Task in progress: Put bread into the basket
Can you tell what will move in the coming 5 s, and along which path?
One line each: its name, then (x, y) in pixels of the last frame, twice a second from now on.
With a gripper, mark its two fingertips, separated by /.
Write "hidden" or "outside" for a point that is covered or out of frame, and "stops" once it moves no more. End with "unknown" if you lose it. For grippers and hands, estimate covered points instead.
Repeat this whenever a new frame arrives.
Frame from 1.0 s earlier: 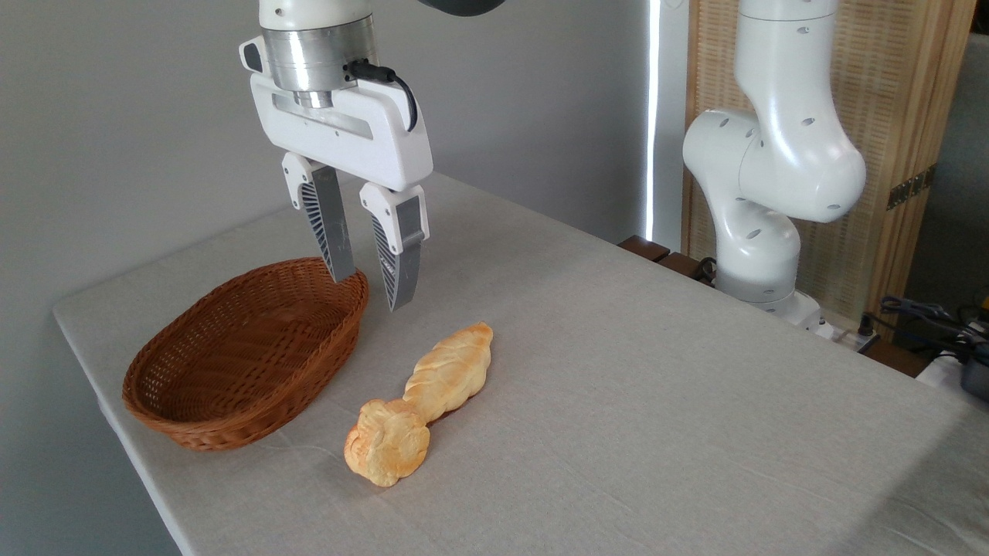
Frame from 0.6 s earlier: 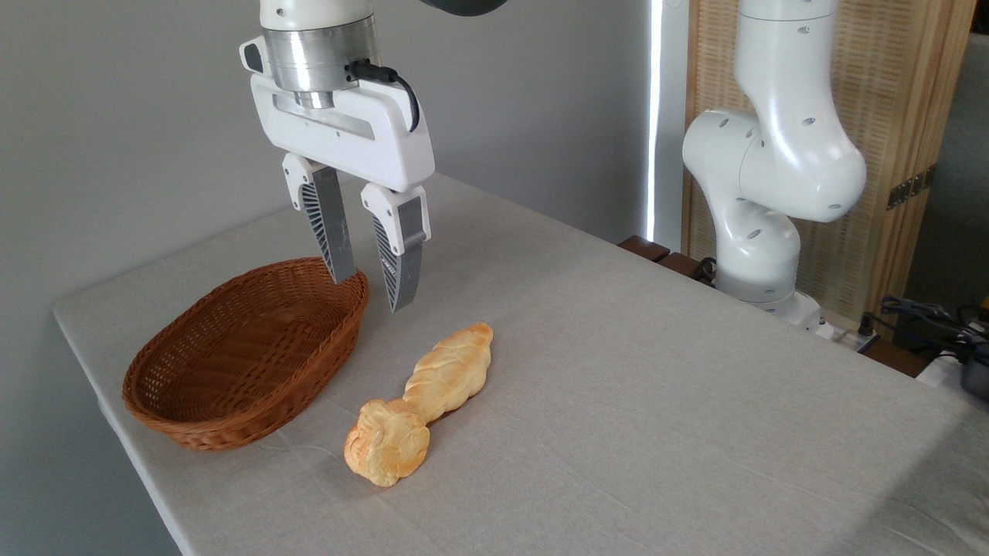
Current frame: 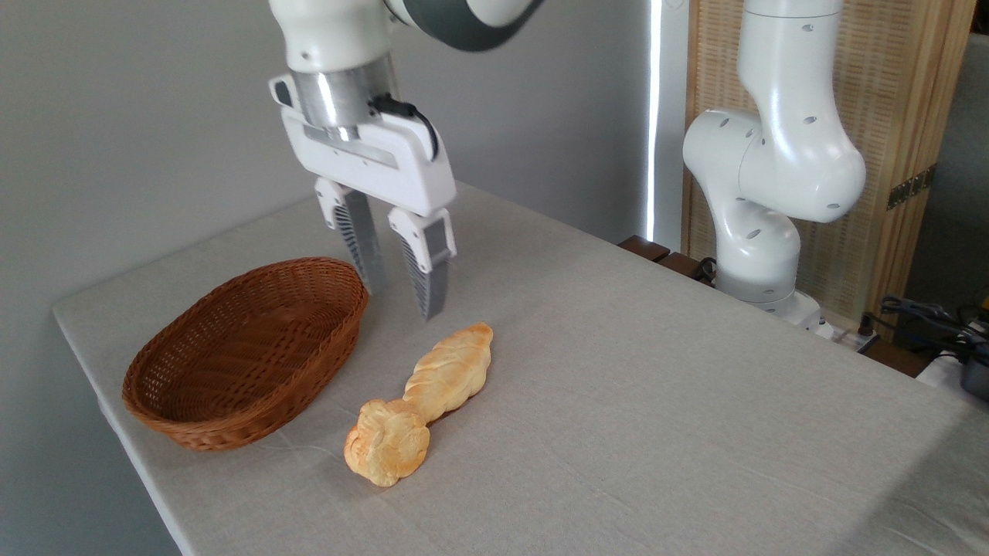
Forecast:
long braided bread: (448, 374) (448, 374) (448, 374) (448, 375) (452, 375) (453, 375) (454, 375) (445, 351) (355, 293) (279, 311) (263, 326)
robot gripper: (376, 292)/(431, 317) (420, 329)/(473, 358) (406, 346)/(468, 369) (415, 365)/(476, 390) (423, 372)/(481, 395) (425, 372)/(481, 395) (430, 369)/(471, 389) (422, 341)/(462, 361) (334, 280)/(376, 302) (257, 302)/(305, 324) (238, 315)/(291, 340)

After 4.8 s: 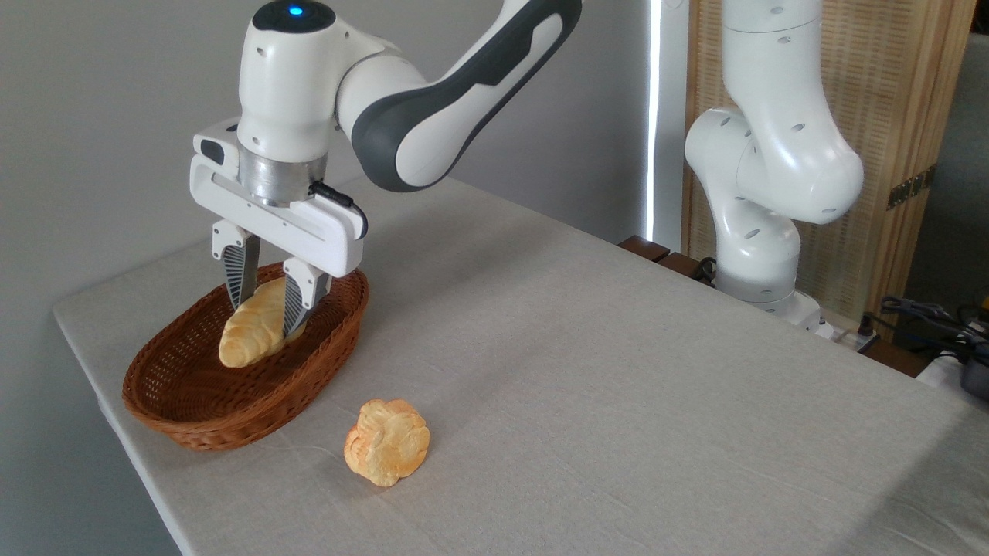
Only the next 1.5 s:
long braided bread: (263, 323) (263, 330) (272, 344) (281, 357)
robot gripper: (241, 315)/(291, 338) (233, 315)/(292, 343) (270, 316)/(325, 344) (307, 317)/(359, 344)

